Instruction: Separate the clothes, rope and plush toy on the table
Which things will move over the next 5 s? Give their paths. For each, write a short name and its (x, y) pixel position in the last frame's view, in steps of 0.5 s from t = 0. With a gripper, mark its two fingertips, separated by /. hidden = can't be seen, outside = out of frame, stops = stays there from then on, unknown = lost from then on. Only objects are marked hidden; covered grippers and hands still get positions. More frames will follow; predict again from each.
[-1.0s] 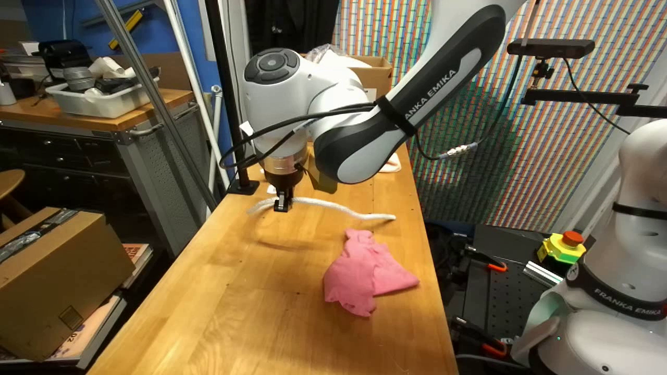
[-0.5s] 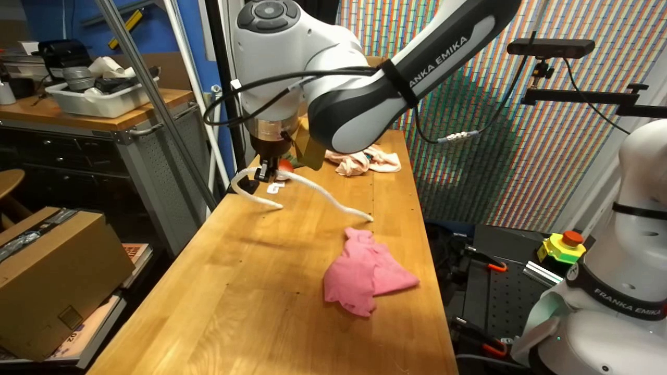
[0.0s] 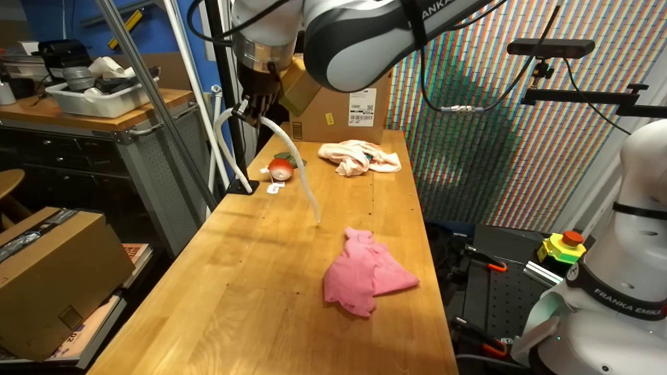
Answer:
white rope: (267, 156) (259, 141) (241, 145) (228, 168) (221, 201) (226, 222) (236, 240) (245, 254) (263, 279) (263, 285) (257, 284)
gripper: (256, 122)/(254, 124) (246, 98)/(243, 100) (230, 100)/(226, 101) (216, 113)/(212, 113) (201, 156)/(197, 156) (201, 188)/(197, 188) (215, 203)/(211, 203) (228, 229)/(225, 230) (237, 260)/(234, 261) (237, 275)/(234, 275) (207, 263)/(203, 264)

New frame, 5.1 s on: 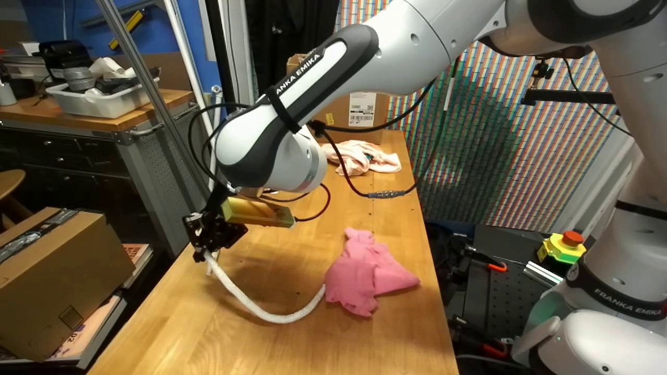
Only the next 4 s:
white rope: (256, 283) (239, 272) (224, 261) (228, 259) (227, 256) (222, 253) stops
gripper: (201, 258)/(197, 258) (183, 228)/(179, 227) (185, 217)/(181, 215) (198, 211)/(195, 210) (204, 213)/(190, 208) (220, 218)/(188, 209) (253, 211)/(219, 213) (303, 166)/(272, 177) (376, 131)/(357, 141)

